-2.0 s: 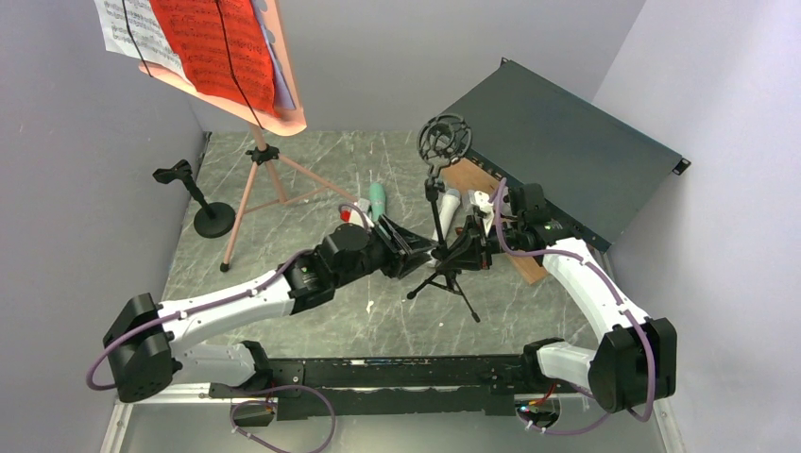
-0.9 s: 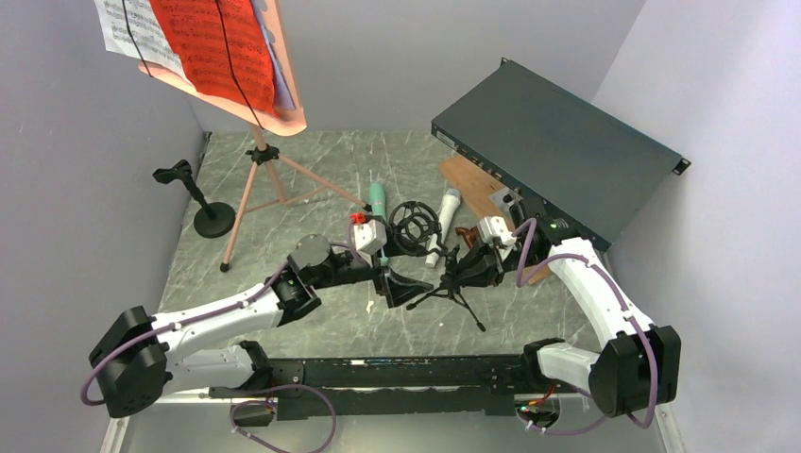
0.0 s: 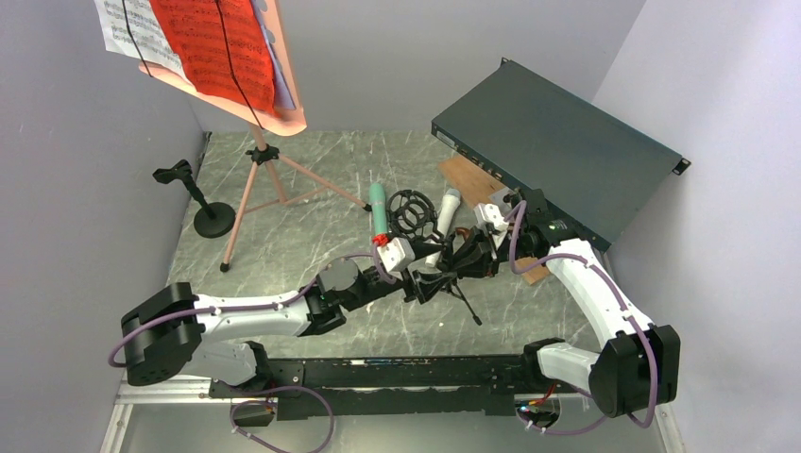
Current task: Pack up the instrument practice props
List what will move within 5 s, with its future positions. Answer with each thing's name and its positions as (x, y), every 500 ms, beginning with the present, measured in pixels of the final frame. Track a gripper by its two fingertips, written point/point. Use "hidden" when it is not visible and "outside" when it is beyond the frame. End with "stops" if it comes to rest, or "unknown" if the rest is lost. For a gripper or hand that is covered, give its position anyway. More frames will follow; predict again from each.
black tripod microphone stand with shock mount: (433, 252) (431, 253) (429, 253) (429, 252) (430, 250) (432, 250) (428, 246) (406, 209) (385, 152) (402, 134) (407, 135)
robot's left gripper: (443, 248)/(456, 273) (446, 253)/(452, 262) (443, 253)/(449, 261) (440, 248)/(450, 260) (445, 244)/(454, 256) (447, 247)/(455, 259) (447, 254)/(449, 258) (407, 212)/(411, 217) (398, 150)/(403, 153) (416, 130)/(420, 133) (399, 131)/(423, 145)
robot's right gripper: (443, 271)/(442, 267) (442, 269)/(441, 265) (441, 270)/(440, 264) (440, 270)/(439, 266) (440, 272)/(439, 268) (440, 273)/(439, 269) (440, 271)/(439, 266) (443, 289)/(435, 252) stops

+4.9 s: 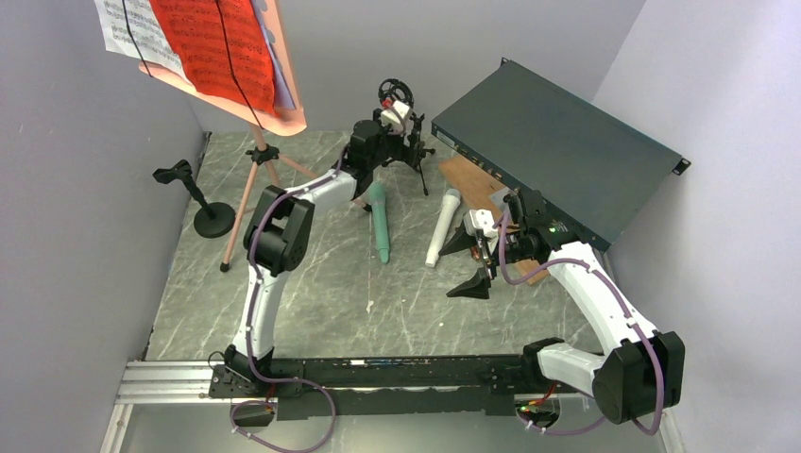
green microphone: (379, 222) (379, 222) (379, 222) (379, 222) (379, 222) (369, 200) (356, 172) (357, 163) stops
robot's left gripper: (401, 129)/(424, 143) (389, 174)/(413, 189) (354, 229)/(381, 241) (354, 234)/(378, 230) (373, 234)/(393, 230) (380, 225)/(388, 223) (361, 170)/(368, 164) (352, 179)/(366, 168) (382, 207)/(404, 207) (337, 203)/(369, 193) (310, 194)/(330, 181)

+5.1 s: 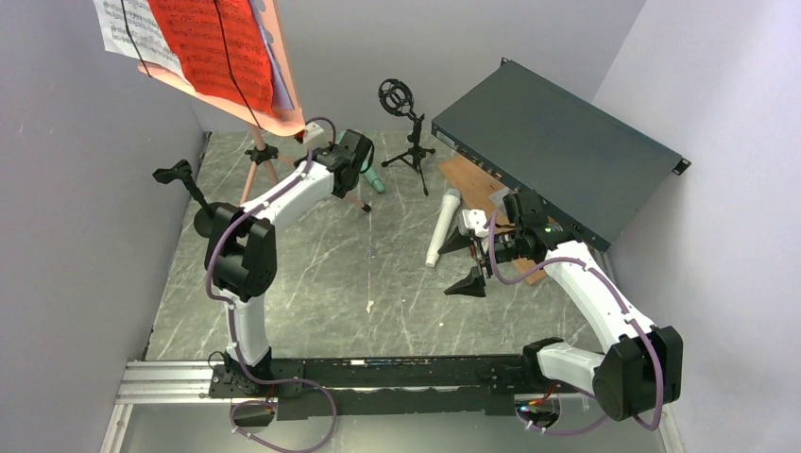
pink tripod music stand: (252, 128) (254, 126) (293, 135) (305, 140) (305, 140) (305, 140) (305, 136) (306, 128) stops
red sheet of music: (217, 51) (222, 51) (262, 65) (276, 68) (277, 68) (277, 68) (279, 66) (285, 63) stops
lavender sheet of music: (235, 50) (239, 50) (278, 67) (292, 71) (293, 71) (293, 71) (295, 69) (301, 65) stops
white sheet of music: (151, 34) (155, 33) (217, 36) (230, 38) stops
robot's left gripper: (310, 187)/(326, 176) (313, 180)/(321, 175) (345, 202)/(352, 198) (356, 216)/(371, 208) (358, 255)/(389, 256) (333, 270)/(367, 282) (282, 260)/(320, 265) (278, 245)/(317, 255) (294, 194)/(331, 212) (304, 117)/(341, 123) (330, 118)/(368, 130)
robot's right gripper: (445, 291)/(438, 253) (444, 291)/(438, 253) (445, 291)/(438, 253) (445, 291)/(439, 253) (445, 291)/(439, 253) (410, 270)/(410, 269) (376, 244)/(376, 244) (393, 212)/(397, 209) (393, 206)/(399, 201) (398, 241)/(401, 229) (400, 245)/(402, 233)

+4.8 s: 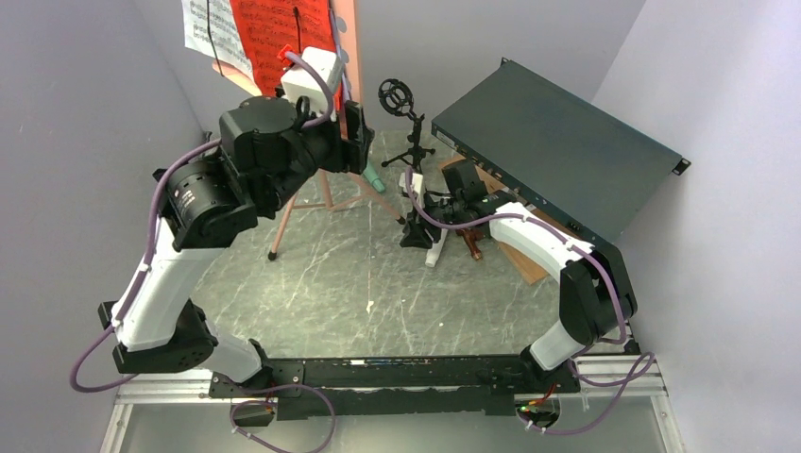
red sheet of music: (289, 60) (289, 60) (289, 60) (289, 59) (298, 56) (300, 55) (300, 55) (301, 55) (305, 56) stops
lavender sheet of music: (305, 63) (305, 63) (306, 63) (309, 63) (316, 68) (318, 69) (318, 69) (319, 67) (322, 64) hidden hidden
robot's left gripper: (333, 119)/(371, 130) (317, 111)/(357, 125) (306, 104)/(343, 116) (320, 108)/(323, 109) (332, 123)/(332, 123) (331, 128)/(331, 128) (331, 127)/(331, 127) (334, 124)/(334, 124) (311, 113)/(337, 119) (330, 99)/(364, 113) (358, 99)/(387, 111)
robot's right gripper: (400, 244)/(403, 232) (400, 245)/(402, 233) (401, 245)/(403, 233) (402, 244)/(404, 233) (402, 246)/(403, 234) (404, 249)/(403, 224) (372, 182)/(375, 144) (348, 143)/(357, 128) (355, 123)/(356, 122) stops

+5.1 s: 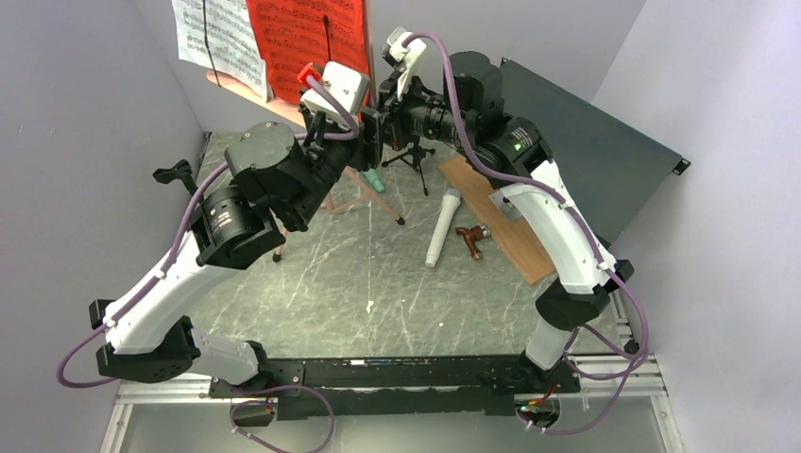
red sheet of music: (310, 56) (312, 57) (314, 58) (314, 59) (314, 60) (320, 62) (334, 68) (356, 79) (390, 98) (388, 142) (405, 167)
robot's left gripper: (359, 99)/(387, 111) (346, 98)/(376, 111) (352, 98)/(375, 108) (343, 103)/(373, 117) (341, 115)/(366, 128) (353, 115)/(371, 125) (361, 126)/(361, 126) (378, 163)/(378, 163) (404, 201)/(404, 201) (393, 258)/(393, 258) (413, 282)/(413, 282)
robot's right gripper: (355, 122)/(356, 122) (352, 127)/(355, 123) (351, 131)/(356, 124) (348, 139)/(359, 123) (353, 137)/(365, 121) (355, 133)/(361, 124) (353, 136)/(364, 119) (363, 134)/(369, 124) (361, 128)/(364, 123) (357, 133)/(366, 119) (356, 133)/(367, 116)

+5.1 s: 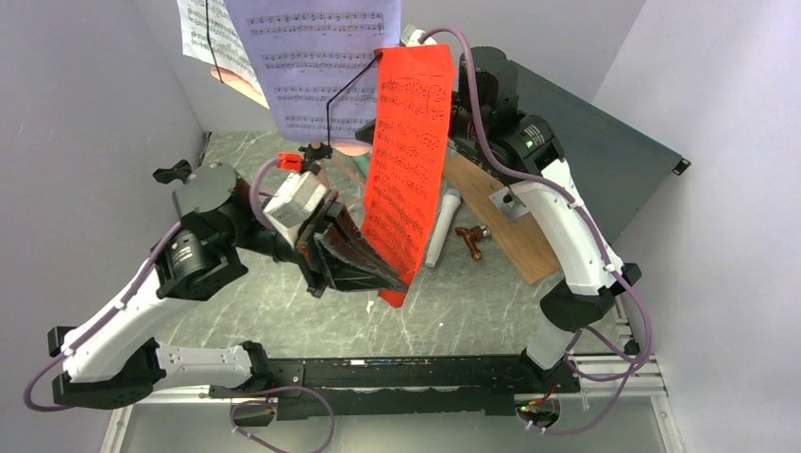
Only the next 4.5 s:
red sheet of music: (408, 170) (422, 262) (449, 340) (434, 335) (424, 315) (407, 293) (389, 271) (382, 274) (385, 281) (396, 307)
robot's left gripper: (406, 286)/(406, 286) (420, 294)/(420, 294) (422, 301)/(422, 301) (430, 305)/(430, 305) (410, 281)/(410, 281) (372, 266)/(372, 266) (358, 263)/(358, 263) (356, 266)/(356, 266) (356, 250)/(369, 280) (364, 260)/(382, 261)
robot's right gripper: (356, 133)/(367, 115) (358, 131)/(373, 109) (372, 151)/(390, 111) (400, 165)/(416, 119) (448, 221)/(458, 176) (453, 261)/(452, 219) (430, 269)/(421, 229) (415, 266)/(408, 245) (422, 263)/(422, 262) (439, 300)/(439, 300)

